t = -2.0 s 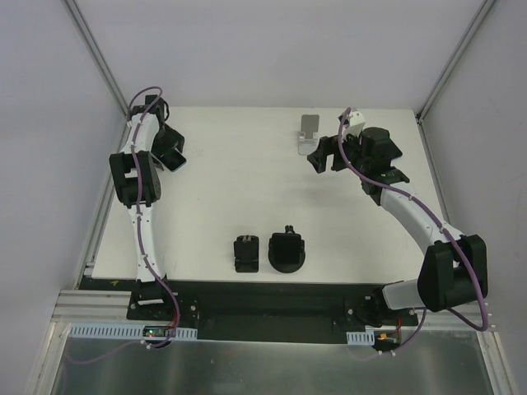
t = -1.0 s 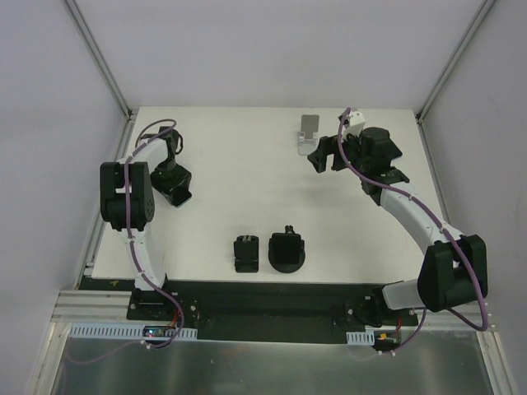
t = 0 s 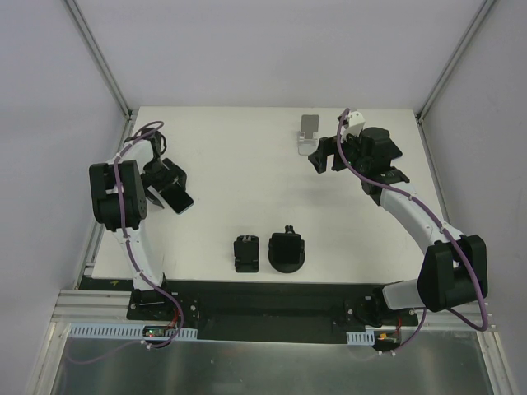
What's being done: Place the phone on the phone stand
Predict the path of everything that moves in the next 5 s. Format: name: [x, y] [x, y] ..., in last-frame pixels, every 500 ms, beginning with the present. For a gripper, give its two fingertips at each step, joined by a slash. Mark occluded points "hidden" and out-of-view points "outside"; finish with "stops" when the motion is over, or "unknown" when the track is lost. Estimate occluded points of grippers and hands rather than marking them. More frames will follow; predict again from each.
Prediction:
black phone with teal edge: [175, 196] [174, 195] [174, 196] [173, 200] [197, 205] [223, 223] [233, 230] hidden hidden hidden hidden
robot's left gripper: [161, 207]/[182, 190] [157, 197]/[177, 182] [158, 192]/[172, 181] [155, 190]/[171, 180] [177, 185]/[198, 179] [211, 204]/[234, 207] [218, 209]/[241, 212] [230, 223]/[253, 226] [237, 224]/[261, 227] [238, 228]/[261, 229] [231, 234]/[254, 234]

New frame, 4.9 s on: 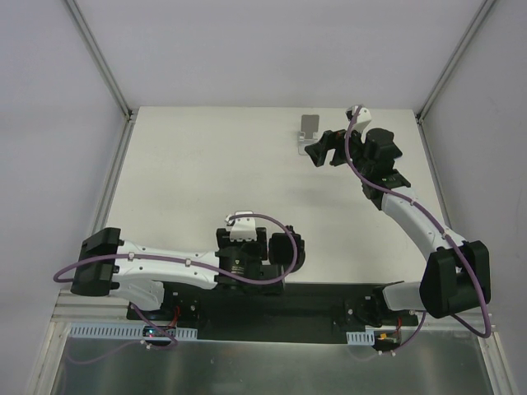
robot's left gripper: [233, 233]/[256, 233] [233, 235]/[256, 233] [235, 236]/[258, 233] [237, 236]/[260, 235] [231, 236]/[262, 234] [218, 235]/[252, 232] [221, 235]/[253, 239] [233, 234]/[263, 239] [237, 235]/[262, 239] [246, 235]/[255, 237] [246, 237]/[247, 237]

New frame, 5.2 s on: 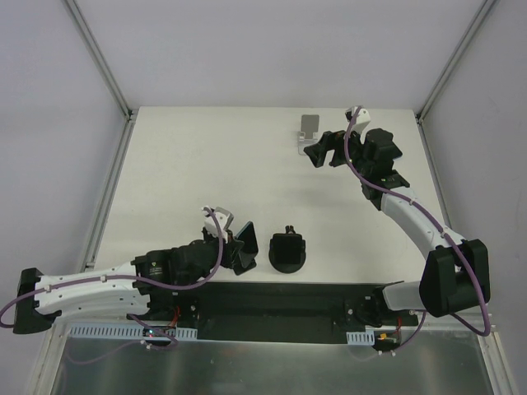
black phone with teal edge: [245, 244] [248, 246] [240, 249] [237, 250] [236, 249] [236, 249] stops
robot's left gripper: [241, 240]/[242, 240] [243, 242]/[244, 242] [236, 247]/[237, 248] [237, 245]/[237, 246] [235, 245]/[236, 245] [230, 244]/[231, 245] [224, 239]/[228, 241] [207, 232]/[232, 243] [216, 245]/[230, 249] [222, 253]/[233, 256] [231, 250]/[237, 252]
robot's right gripper: [305, 148]/[328, 142] [302, 150]/[325, 143] [299, 152]/[321, 145] [297, 154]/[318, 147] stops

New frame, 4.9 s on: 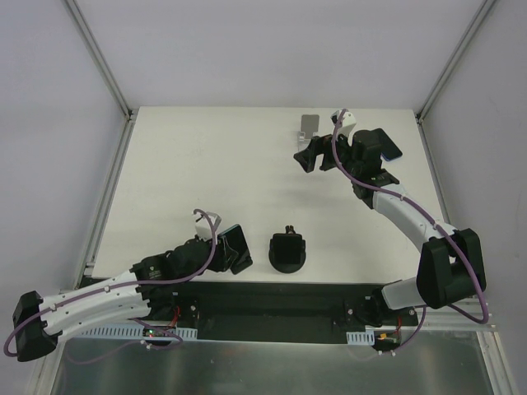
black phone with teal edge: [234, 246] [236, 242] [245, 249] [253, 255] [253, 255] [253, 255] [251, 254] [246, 250] stops
black rectangular phone stand: [237, 255] [241, 254] [248, 258] [254, 261] [254, 261] [254, 261] [252, 259] [247, 255] stops
robot's left gripper: [229, 250]/[237, 252] [240, 250]/[242, 251] [256, 262]/[257, 264] [242, 254]/[254, 265] [234, 264]/[251, 268] [232, 274]/[248, 276] [234, 271]/[248, 273] [225, 267]/[238, 267] [222, 262]/[243, 263] [218, 206]/[245, 214] [230, 120]/[261, 124]
robot's right gripper: [295, 155]/[316, 147] [295, 155]/[316, 147] [295, 155]/[317, 147] [295, 155]/[317, 147] [295, 155]/[316, 147] [295, 154]/[317, 145] [295, 154]/[317, 146] [295, 154]/[317, 146] [298, 149]/[321, 144] [311, 121]/[334, 126] [306, 124]/[329, 128]

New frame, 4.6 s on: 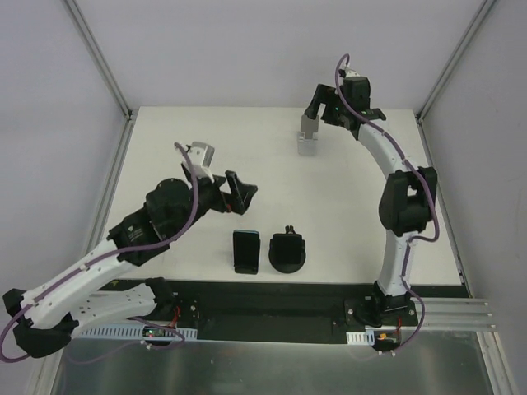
silver phone stand: [309, 135] [309, 135] [309, 135] [309, 136] [320, 171] [331, 215] [332, 252] [331, 255] stops
robot's left gripper: [226, 177]/[256, 185] [230, 105]/[260, 107] [231, 109]/[257, 111] [231, 115]/[255, 117] [225, 118]/[249, 119] [221, 118]/[246, 122] [215, 119]/[242, 123] [214, 119]/[241, 125] [214, 120]/[240, 125] [216, 121]/[242, 128] [220, 124]/[246, 132]
robot's right gripper: [307, 113]/[330, 118] [302, 127]/[326, 130] [297, 124]/[322, 124] [300, 127]/[321, 126] [314, 145]/[332, 144] [323, 216]/[344, 219] [330, 238]/[350, 243] [329, 241]/[349, 246] [319, 238]/[349, 241] [337, 202]/[367, 209] [372, 136]/[391, 154]

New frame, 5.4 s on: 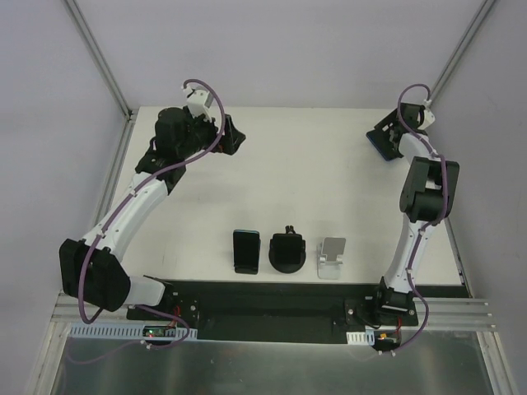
robot's left gripper: [219, 128]/[245, 135] [225, 130]/[250, 136] [225, 129]/[250, 136] [225, 129]/[250, 136] [226, 129]/[250, 136] [227, 130]/[251, 136] stops
robot's right gripper: [382, 130]/[398, 148] [393, 123]/[405, 142] [381, 131]/[396, 147] [375, 144]/[397, 153] [366, 150]/[390, 152] [369, 149]/[393, 152] [371, 146]/[395, 149] [363, 149]/[386, 149] [364, 152]/[389, 155] [373, 139]/[396, 146] [367, 144]/[389, 151]

